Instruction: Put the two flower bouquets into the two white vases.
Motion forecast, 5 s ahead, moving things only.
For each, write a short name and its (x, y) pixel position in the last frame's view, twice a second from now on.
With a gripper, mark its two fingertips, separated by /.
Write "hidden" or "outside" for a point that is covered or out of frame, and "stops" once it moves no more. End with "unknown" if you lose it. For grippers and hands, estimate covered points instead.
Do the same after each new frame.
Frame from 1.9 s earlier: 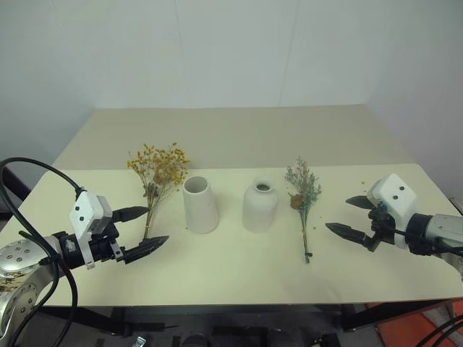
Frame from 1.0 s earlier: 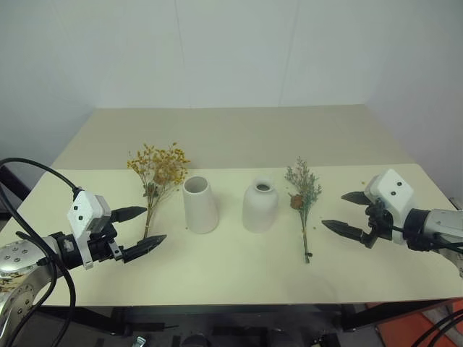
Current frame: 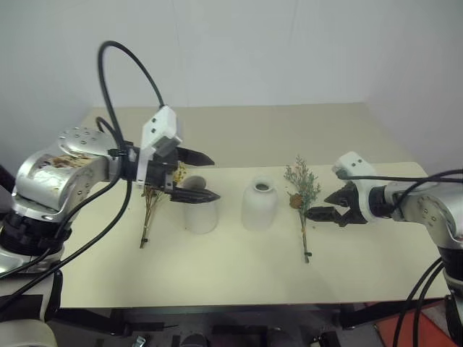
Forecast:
green bouquet with pine cone: (303, 198) (301, 197) (299, 197) (299, 181) (352, 54) (296, 72) (274, 98) (263, 124) (254, 150) (255, 155) (256, 155)
left gripper: (215, 163)/(221, 197) (236, 171)/(242, 203) (242, 174)/(248, 206) (237, 173)/(245, 205) (226, 178)/(234, 208) (222, 178)/(229, 209) (221, 179)/(229, 210) (221, 179)/(228, 210) (221, 179)/(228, 210) (202, 183)/(208, 209) (173, 193)/(178, 209)
right gripper: (323, 200)/(304, 214) (307, 220)/(295, 231) (302, 227)/(299, 232) (308, 207)/(306, 212) (310, 113)/(307, 116) (271, 141)/(267, 144) (258, 163)/(254, 166) (262, 164)/(250, 174) (268, 162)/(247, 181) (269, 168)/(248, 192) (254, 178)/(241, 207)

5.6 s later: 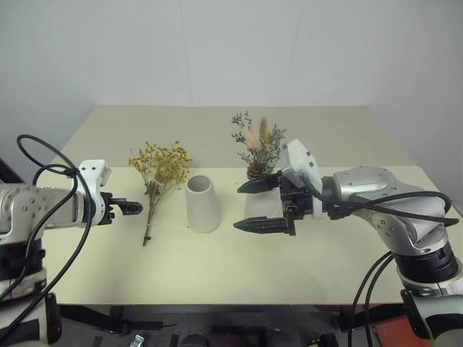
yellow flower bouquet: (158, 179) (158, 179) (158, 179) (161, 177) (151, 134) (127, 52) (130, 46) (156, 65) (170, 85) (176, 100) (184, 117)
left gripper: (139, 205)/(143, 210) (156, 202)/(161, 209) (159, 208)/(163, 215) (164, 206)/(167, 208) (161, 178)/(163, 180) (154, 122)/(157, 125) (174, 113)/(177, 116) (198, 138)/(200, 141) (200, 155)/(203, 158) (201, 164)/(204, 167) (198, 168)/(205, 175)
right gripper: (237, 191)/(233, 225) (235, 192)/(230, 226) (237, 189)/(231, 223) (237, 189)/(230, 222) (240, 188)/(232, 221) (242, 188)/(233, 220) (239, 185)/(227, 217) (238, 182)/(224, 213) stops

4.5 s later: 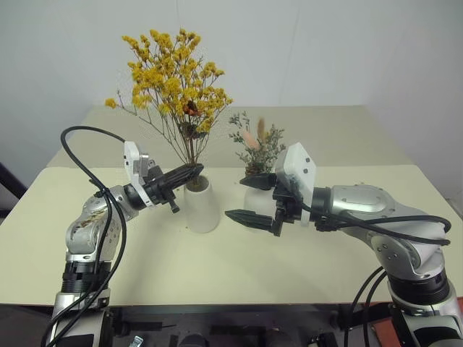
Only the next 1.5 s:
yellow flower bouquet: (176, 100) (184, 117) (189, 143) (187, 158)
left gripper: (201, 164)/(204, 167) (198, 168)/(205, 175) (184, 173)/(199, 191) (166, 186)/(176, 211)

